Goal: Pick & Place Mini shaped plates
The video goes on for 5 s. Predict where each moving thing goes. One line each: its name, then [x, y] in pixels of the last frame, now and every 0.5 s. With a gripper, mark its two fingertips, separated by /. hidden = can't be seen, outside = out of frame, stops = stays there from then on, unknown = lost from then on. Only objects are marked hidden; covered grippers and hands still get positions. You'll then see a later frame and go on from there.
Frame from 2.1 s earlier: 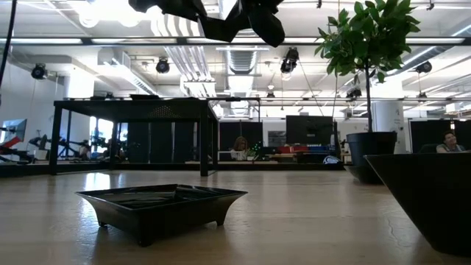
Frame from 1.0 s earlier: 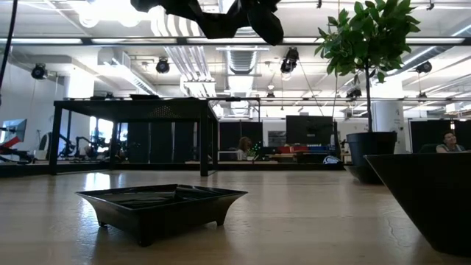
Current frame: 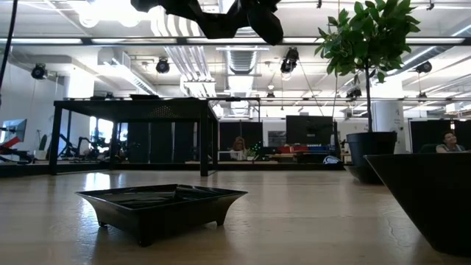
small black bowl: [220, 26] [220, 26] [218, 27] [212, 26] [202, 29] [187, 57] [184, 87] [187, 92] [188, 96] [186, 98] [184, 99]
robot's left gripper: [204, 21]/[204, 21] [204, 21]/[204, 21] [204, 21]/[204, 21] [202, 22]/[202, 22] [191, 24]/[191, 24] [182, 54]/[182, 54] [182, 84]/[182, 84] [186, 91]/[186, 91] [182, 92]/[184, 90] [176, 76]/[179, 75] [180, 46]/[182, 44]
robot's right gripper: [222, 29]/[222, 28] [223, 29]/[222, 29] [223, 31]/[222, 26] [221, 20]/[221, 15] [229, 17]/[229, 13] [229, 15]/[230, 12] [229, 15]/[230, 12] [229, 15]/[230, 12] [229, 15]/[230, 12] [229, 15]/[230, 12] [264, 16]/[265, 15]

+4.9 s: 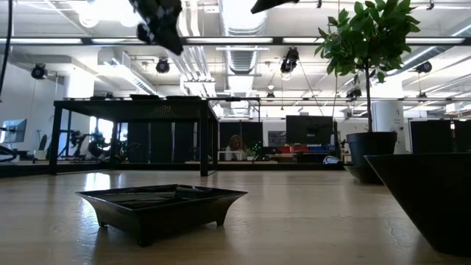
black oval dish: [372, 174] [372, 174] [372, 174] [372, 174] [372, 174] [372, 174] [372, 174] [371, 174] [365, 174] [334, 157] [270, 150]
robot's left gripper: [179, 54]/[181, 51] [168, 45]/[169, 43] [173, 37]/[172, 32] [175, 43]/[174, 39] stops
robot's right gripper: [252, 12]/[253, 11] [299, 45]/[299, 45] [328, 91]/[328, 91] [373, 138]/[372, 137] [398, 164]/[395, 162] [379, 147]/[380, 146] [383, 161]/[386, 162] [382, 165]/[384, 166] [382, 178]/[384, 180] [341, 153]/[341, 153] [279, 146]/[279, 146]

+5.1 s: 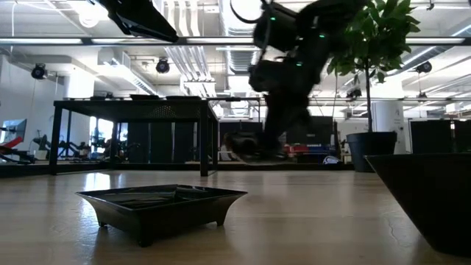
black oval dish: [256, 149] [226, 171] [224, 173] [224, 175] [224, 175] [224, 175] [225, 173] [228, 171] [233, 174] [224, 172] [227, 158]
robot's left gripper: [176, 40]/[175, 36] [176, 39]/[175, 35] [177, 36]/[176, 32] [177, 36]/[175, 32] [183, 71]/[180, 70] [201, 130]/[201, 130] [210, 158]/[210, 158] [208, 171]/[208, 172] [207, 172]/[208, 171] [205, 173]/[205, 172] [207, 152]/[207, 152]
robot's right gripper: [263, 143]/[263, 143] [233, 166]/[233, 166] [234, 168]/[234, 169] [233, 140]/[235, 143] [259, 49]/[258, 54] [282, 35]/[280, 41] [285, 41]/[283, 46] stops

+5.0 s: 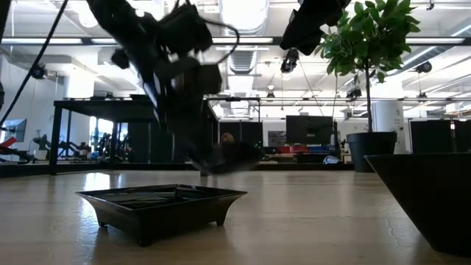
black oval dish: [227, 158] [208, 67] [172, 51] [137, 69] [135, 85] [134, 95] [133, 97] hidden hidden hidden hidden
robot's left gripper: [207, 152]/[207, 152] [191, 69]/[191, 69] [156, 47]/[156, 47] [120, 59]/[120, 59] [121, 73]/[121, 73] [122, 90]/[122, 90] [123, 90]/[123, 90] [120, 88]/[125, 89] [119, 94]/[123, 94] [121, 102]/[125, 102] [133, 106]/[137, 105]
robot's right gripper: [285, 40]/[283, 46] [285, 36]/[283, 41] [285, 35]/[283, 41] [285, 35]/[282, 41] [284, 35]/[282, 40] [284, 35]/[282, 40] [284, 35]/[282, 40] [281, 28]/[279, 34] stops

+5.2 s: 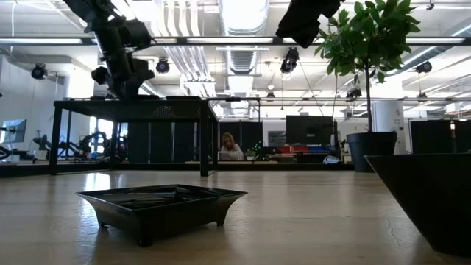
black square footed plate: [161, 211] [161, 211] [161, 211] [161, 211] [161, 211] [161, 211] [161, 211] [164, 211] [165, 212] [157, 193] [167, 86]
robot's left gripper: [130, 107]/[134, 107] [130, 93]/[134, 94] [145, 48]/[147, 46] [147, 26]/[142, 21] [142, 84]/[133, 78] [141, 133]/[132, 126] [129, 164]/[132, 152] [133, 190]/[137, 182] [134, 217]/[138, 211] [130, 207]/[130, 207] [149, 79]/[149, 79]
robot's right gripper: [281, 28]/[279, 34] [282, 27]/[280, 33] [285, 17]/[283, 23] [289, 11]/[286, 17] outside/[293, 4] outside stops

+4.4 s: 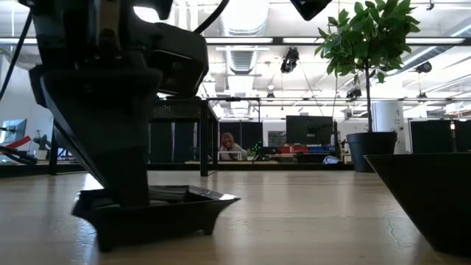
black square footed plate: [155, 214] [165, 107] [170, 45] [169, 50] [169, 54] [156, 66] [147, 83] [149, 83] [143, 89] [150, 93] [150, 95]
robot's left gripper: [133, 215]/[133, 214] [138, 102]/[138, 102] [159, 52]/[159, 52] [161, 64]/[161, 64] [161, 57]/[161, 57] [147, 64]/[147, 64] [136, 81]/[136, 81] [138, 82]/[138, 82] [130, 86]/[132, 85] [140, 88]/[145, 87] [141, 82]/[146, 80]

